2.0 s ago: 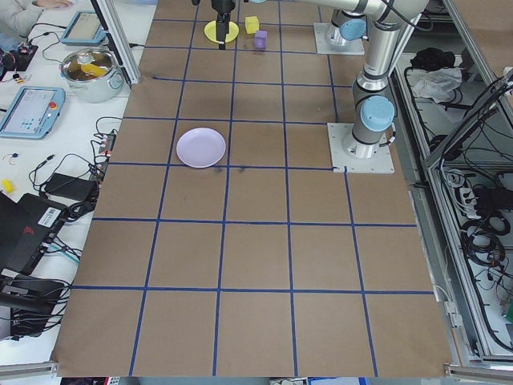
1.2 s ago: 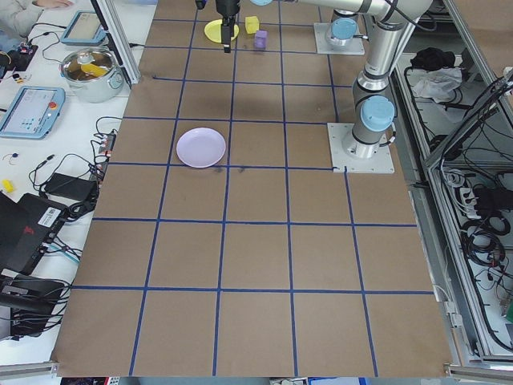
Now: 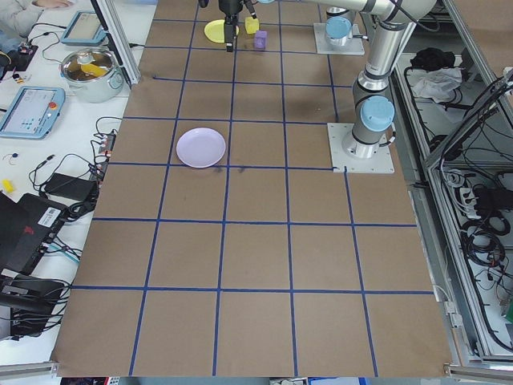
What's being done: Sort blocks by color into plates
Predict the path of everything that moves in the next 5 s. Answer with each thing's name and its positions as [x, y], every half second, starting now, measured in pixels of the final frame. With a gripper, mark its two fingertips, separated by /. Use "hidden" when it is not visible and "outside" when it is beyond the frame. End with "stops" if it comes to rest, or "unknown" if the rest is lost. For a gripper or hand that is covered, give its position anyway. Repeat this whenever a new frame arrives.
yellow block: [252, 25] [251, 25] [251, 24] hidden hidden hidden [221, 31] stops
right gripper: [254, 19]/[256, 14] [253, 22]/[255, 17] [253, 24]/[254, 20] [241, 22]/[243, 18] [230, 20]/[232, 16] [227, 22]/[229, 17] [230, 24]/[233, 19] [251, 26]/[254, 20] [260, 30]/[263, 24] [260, 38]/[262, 32] [259, 44]/[261, 39]

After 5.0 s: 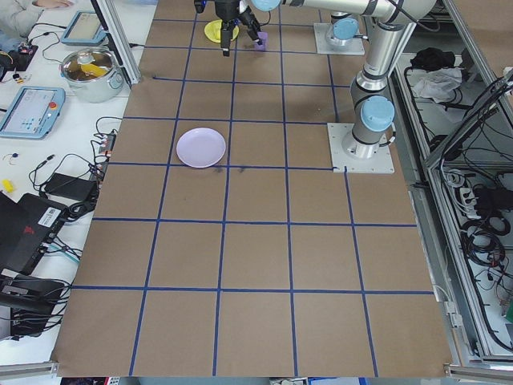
purple block: [261, 41] [256, 37] [251, 34] [250, 62] [250, 84] [252, 94] stops
left gripper: [226, 56]/[226, 51] [226, 56]/[226, 51] [226, 56]/[226, 51] [226, 56]/[226, 51] [225, 57]/[225, 51] [225, 61]/[226, 54] [227, 56]/[225, 50] [228, 52]/[224, 46] [234, 68]/[229, 62] [241, 87]/[235, 82] [244, 92]/[239, 87]
right gripper: [260, 44]/[261, 39] [255, 40]/[256, 36] [250, 37]/[252, 32] [250, 65]/[253, 59] [249, 85]/[254, 79] [248, 89]/[255, 80] [242, 67]/[250, 60] [236, 45]/[244, 39] outside outside outside

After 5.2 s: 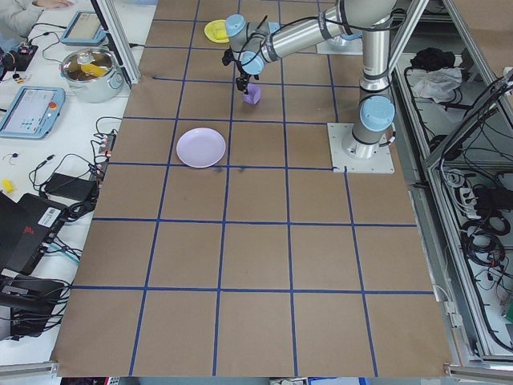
purple block: [252, 94] [252, 94] [252, 93] [247, 96] [230, 107] [214, 118] [207, 129] [203, 140] [201, 145] stops
left gripper: [246, 94]/[240, 89] [245, 97]/[240, 92] [246, 96]/[241, 91] [242, 97]/[238, 93] [226, 109]/[222, 104] [209, 120]/[205, 116] [202, 133]/[198, 128] [197, 146]/[193, 140] [193, 135]/[188, 129] [200, 105]/[196, 99] [215, 75]/[214, 69]

